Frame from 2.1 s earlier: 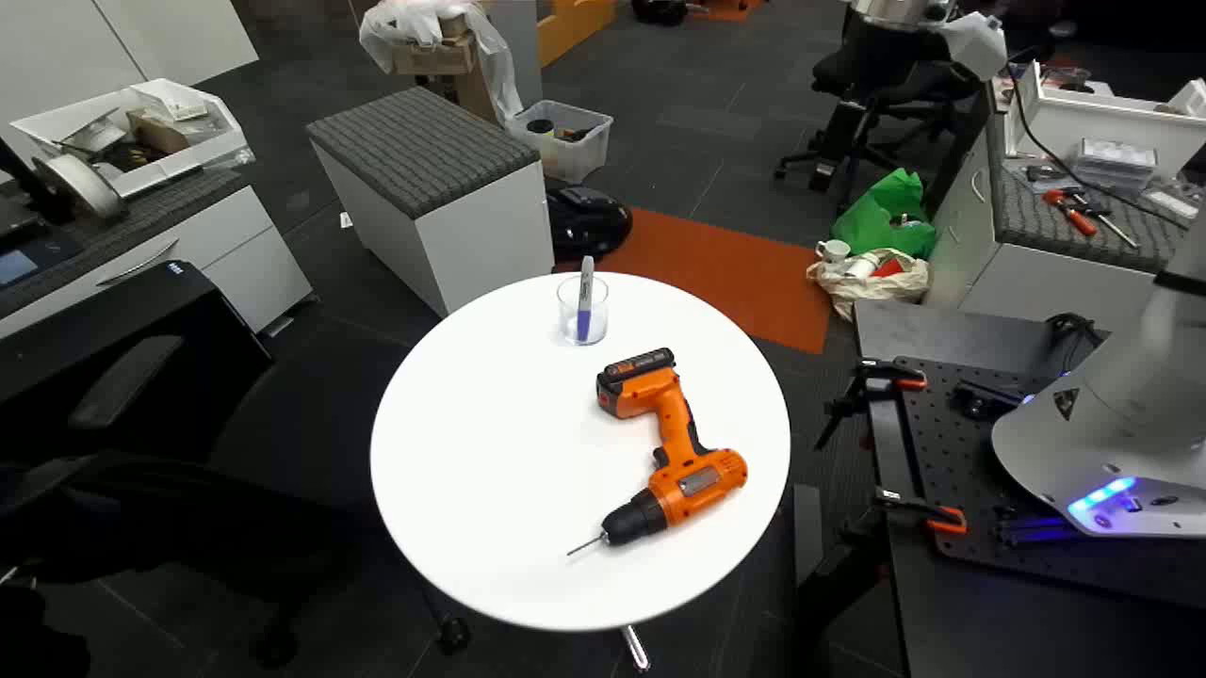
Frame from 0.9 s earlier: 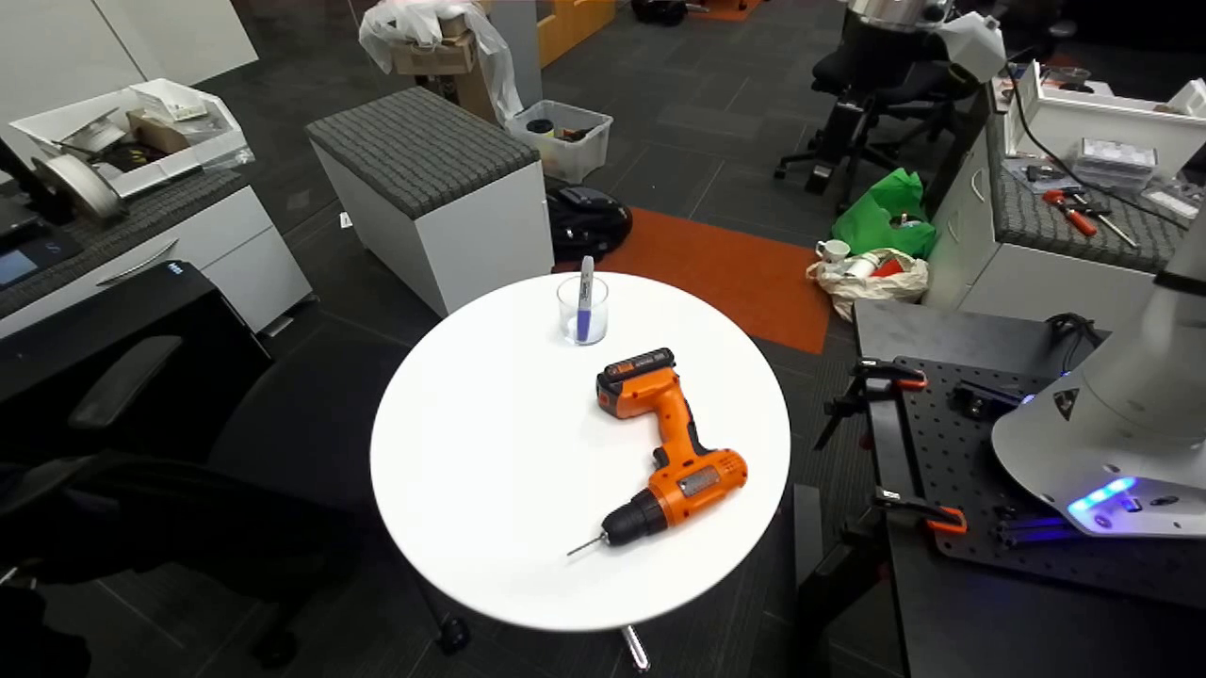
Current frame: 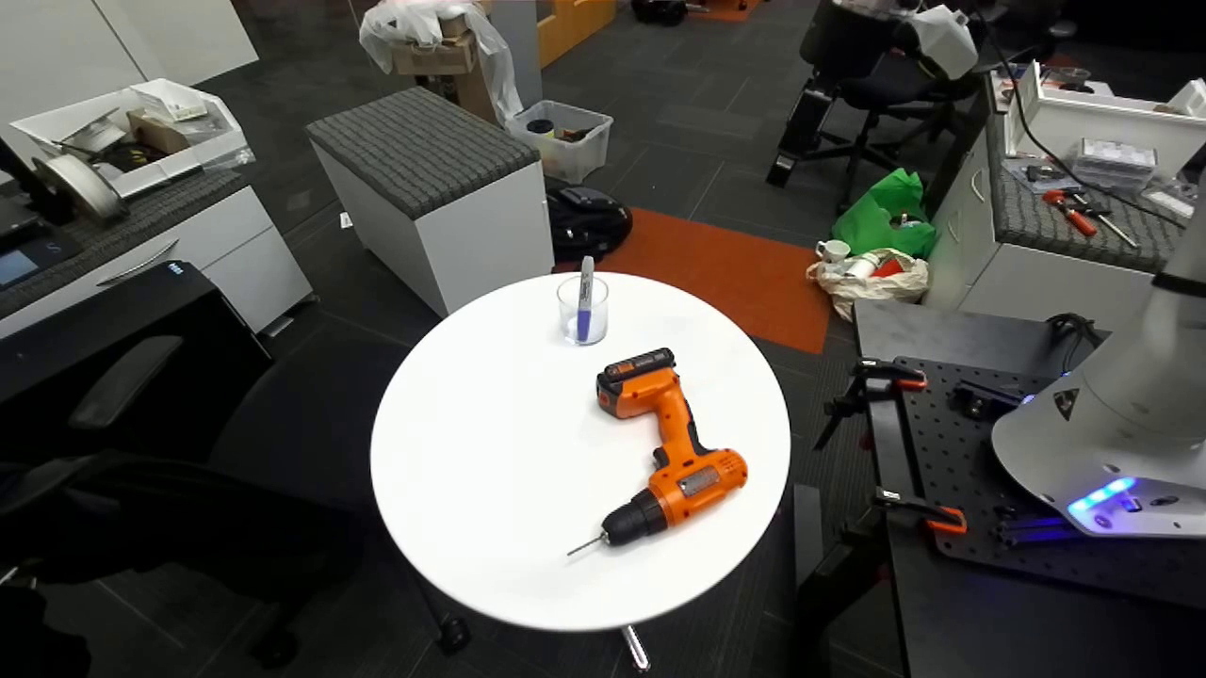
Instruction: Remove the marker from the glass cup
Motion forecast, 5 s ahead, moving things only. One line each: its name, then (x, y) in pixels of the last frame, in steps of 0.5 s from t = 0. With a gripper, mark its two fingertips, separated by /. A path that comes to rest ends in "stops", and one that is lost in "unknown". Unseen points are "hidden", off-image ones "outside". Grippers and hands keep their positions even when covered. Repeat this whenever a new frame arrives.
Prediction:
gripper: (787, 154)/(774, 182) (744, 159)/(730, 187) (701, 178)/(685, 207) (678, 202)/(662, 232) (657, 218)/(643, 249) (641, 230)/(627, 261) (623, 232)/(608, 262) (623, 236)/(608, 265) (624, 235)/(608, 264) (612, 239)/(598, 268) (602, 247)/(589, 276)

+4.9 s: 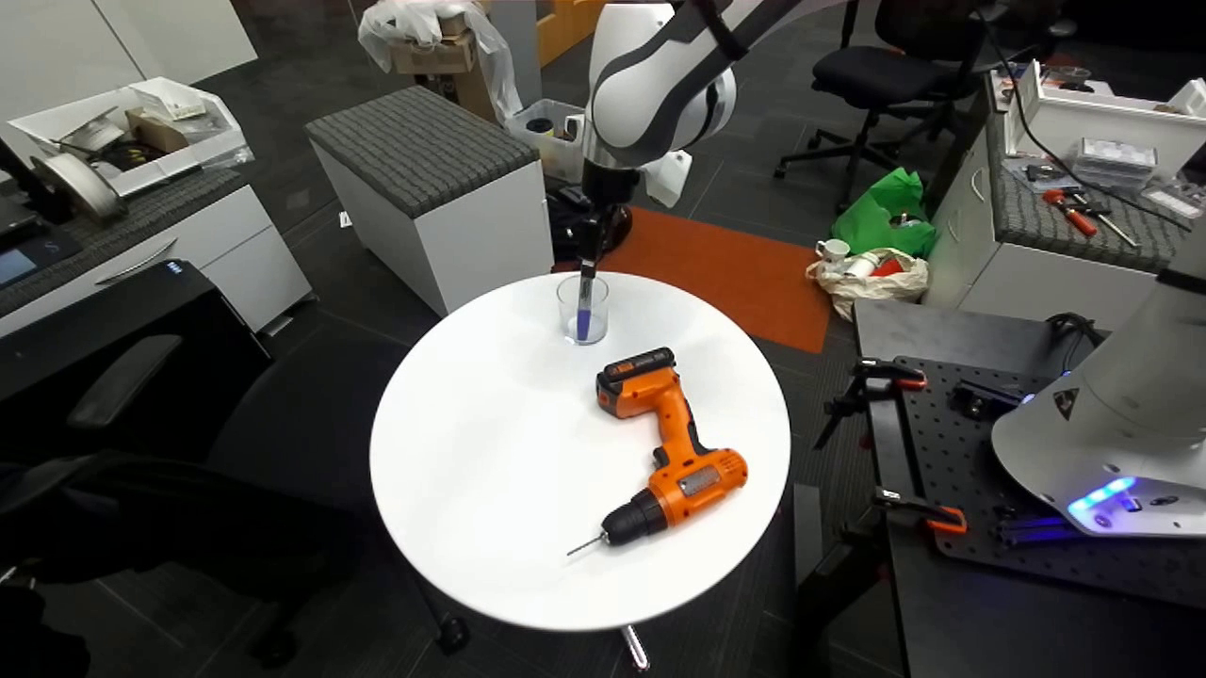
grey marker with blue cap: (584, 299) (584, 299) (584, 299) (584, 292) (585, 283) (592, 282) (600, 267) (604, 235) (590, 222) (576, 236) (568, 255)
gripper: (603, 246)/(590, 275) (594, 250)/(581, 277) (590, 261)/(584, 274) (586, 260)/(582, 267) (581, 257)/(578, 263) (588, 259)/(585, 264) (597, 242)/(595, 248) (606, 206)/(603, 212) (595, 186)/(593, 193) (580, 205)/(579, 214) (568, 226)/(569, 236)

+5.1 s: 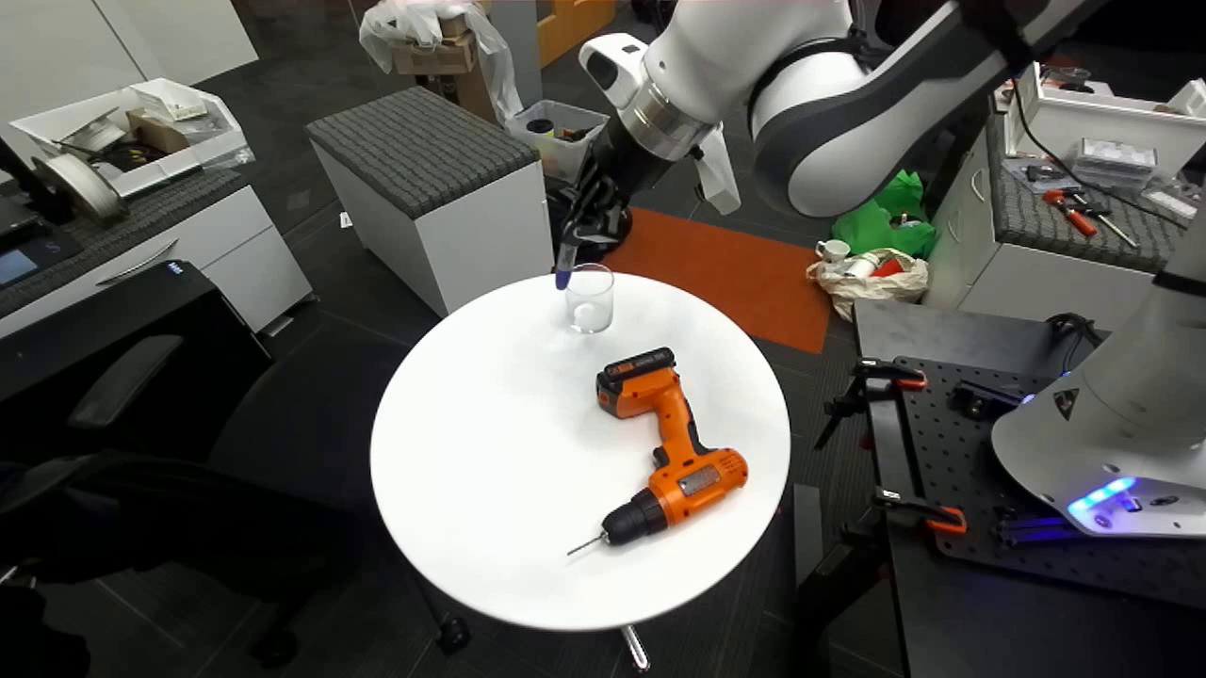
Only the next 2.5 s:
grey marker with blue cap: (567, 258) (550, 291) (543, 319) (541, 346) (538, 378) (535, 414)
gripper: (567, 228)/(568, 238) (543, 257)/(545, 268) (534, 309)/(536, 320) (536, 337)/(539, 348) (530, 333)/(540, 366) (526, 317)/(543, 376)

